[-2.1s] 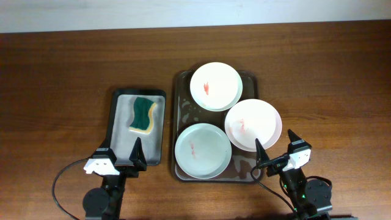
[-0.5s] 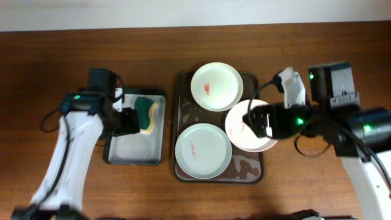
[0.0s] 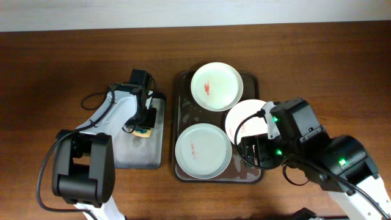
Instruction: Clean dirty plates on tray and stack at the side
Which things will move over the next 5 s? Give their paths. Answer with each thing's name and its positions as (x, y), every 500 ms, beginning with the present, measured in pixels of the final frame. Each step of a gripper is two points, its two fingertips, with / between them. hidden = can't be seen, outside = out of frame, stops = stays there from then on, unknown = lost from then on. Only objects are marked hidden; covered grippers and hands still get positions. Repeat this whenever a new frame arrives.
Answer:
pale blue plate: (203, 151) (203, 151) (203, 151) (202, 147) (208, 138) (208, 137) (203, 141) (177, 130) (152, 120) (149, 110) (233, 97)
pale pink plate: (253, 125) (253, 125) (253, 125) (255, 124) (263, 120) (266, 118) stops
green and yellow sponge: (142, 124) (141, 121) (141, 109) (162, 124) (202, 136) (196, 132) (184, 135) (166, 138) (147, 141) (136, 141) (137, 140)
robot's left gripper: (138, 124)/(145, 125) (134, 112)/(150, 113) (140, 102)/(140, 102) (155, 113)/(155, 113) (208, 135)/(208, 135) (219, 131)/(219, 131) (180, 131)/(180, 131) (127, 133)/(138, 132) (88, 128)/(128, 125) (84, 137)/(124, 133) (84, 137)/(124, 133)
robot's right gripper: (239, 148)/(272, 141) (237, 149)/(269, 142) (234, 162)/(249, 161) (226, 150)/(227, 150) (232, 148)/(232, 148) (235, 146)/(235, 146) (230, 147)/(230, 147) (234, 150)/(235, 150) (175, 102)/(175, 102) (166, 101)/(167, 100) (171, 96)/(171, 96)

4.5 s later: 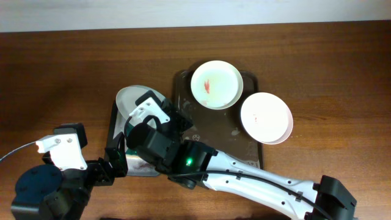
pale blue plate: (143, 111) (228, 98) (313, 85) (333, 123) stops
pale pink plate: (266, 118) (266, 118) (266, 118) (269, 118) (273, 119) (259, 125) (224, 142) (216, 144) (218, 143) stops
green and yellow sponge: (136, 141) (137, 140) (137, 140) (137, 140) (137, 140) (137, 140) (137, 140) (137, 141) (172, 140) (217, 138) (222, 140)
robot's left gripper: (84, 137)/(124, 134) (84, 137)/(124, 133) (83, 135)/(124, 131) (85, 132)/(125, 129) (85, 132)/(125, 129) (85, 132)/(125, 129) (111, 132)/(145, 129) (116, 131)/(148, 127) (135, 137)/(135, 137) (211, 116)/(211, 116) (195, 137)/(195, 137)
robot's right gripper: (167, 100)/(167, 100) (168, 98)/(168, 98) (333, 103)/(333, 103) (302, 113)/(313, 120) (278, 117)/(286, 119) (286, 119)/(286, 119) (241, 131)/(249, 130) (239, 143)/(242, 143) (246, 142)/(246, 142) (246, 143)/(246, 143) (241, 143)/(241, 143)

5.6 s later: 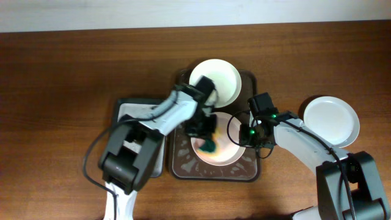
pale pink plate: (219, 139) (219, 140) (225, 131) (231, 123) (261, 116) (304, 105) (334, 114) (332, 121) stops
cream plate: (215, 83) (215, 83) (215, 83) (215, 83) (215, 83) (215, 83) (215, 83) (218, 85) (217, 115) (214, 142) (214, 142)
green and yellow sponge: (209, 141) (148, 136) (137, 138) (137, 142) stops
robot's left gripper: (212, 139)/(212, 139) (146, 109)/(146, 109) (125, 114)/(154, 110) (125, 114)/(154, 110) (125, 114)/(154, 110) (125, 115)/(154, 111) (125, 115)/(154, 111) (125, 115)/(155, 111) (125, 114)/(155, 110) (124, 129)/(146, 126) (130, 129)/(146, 126)
robot's right gripper: (245, 142)/(245, 142) (244, 142)/(244, 142) (260, 120)/(260, 120) (248, 120)/(248, 120) (249, 120)/(249, 120) (273, 112)/(273, 112) (349, 124)/(356, 136) (234, 85)/(245, 83) (260, 113)/(260, 113) (239, 127)/(249, 126) (239, 129)/(249, 128)

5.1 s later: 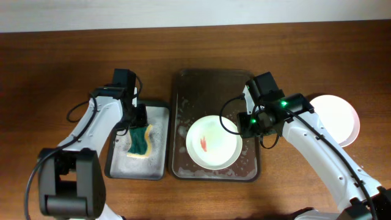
cream plate: (214, 142) (214, 142) (214, 142) (215, 140) (214, 134) (212, 132) (217, 124) (218, 123) (219, 122) (225, 115) (227, 113)
green and yellow sponge: (140, 141) (139, 145) (146, 126) (194, 134) (208, 132) (198, 131) (158, 116) (143, 123) (139, 131) stops
robot's left gripper: (129, 124)/(143, 121) (128, 122)/(144, 120) (146, 122)/(146, 122) (211, 125)/(211, 125) (192, 130)/(192, 130) (208, 132)/(208, 132) (172, 104)/(172, 104) (124, 122)/(140, 118) (115, 117)/(146, 110) stops
robot's right gripper: (239, 130)/(249, 128) (238, 130)/(249, 129) (242, 131)/(250, 130) (239, 137)/(240, 137) (236, 136)/(236, 136) (237, 135)/(237, 135) (239, 130)/(239, 130) (248, 120)/(248, 120) (240, 121)/(240, 121) (246, 115)/(246, 115) (244, 111)/(244, 111)

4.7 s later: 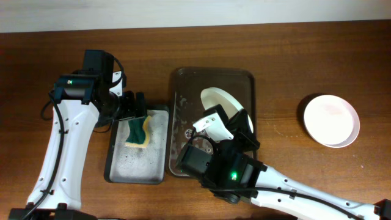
cream plate: (227, 112) (227, 114) (235, 111) (332, 119) stops
robot's left gripper: (115, 117)/(146, 110) (115, 117)/(146, 110) (115, 117)/(146, 110) (115, 117)/(146, 110) (115, 117)/(146, 110) (115, 117)/(146, 110) (115, 117)/(146, 110) (115, 117)/(146, 110) (97, 111)/(134, 111) (98, 135)/(132, 135) (102, 140)/(134, 139)
robot's right gripper: (244, 111)/(244, 111) (244, 111)/(244, 111) (262, 110)/(262, 110) (352, 126)/(359, 136) (237, 120)/(265, 110) (246, 123)/(277, 113) (270, 148)/(303, 140) (262, 138)/(293, 130) stops

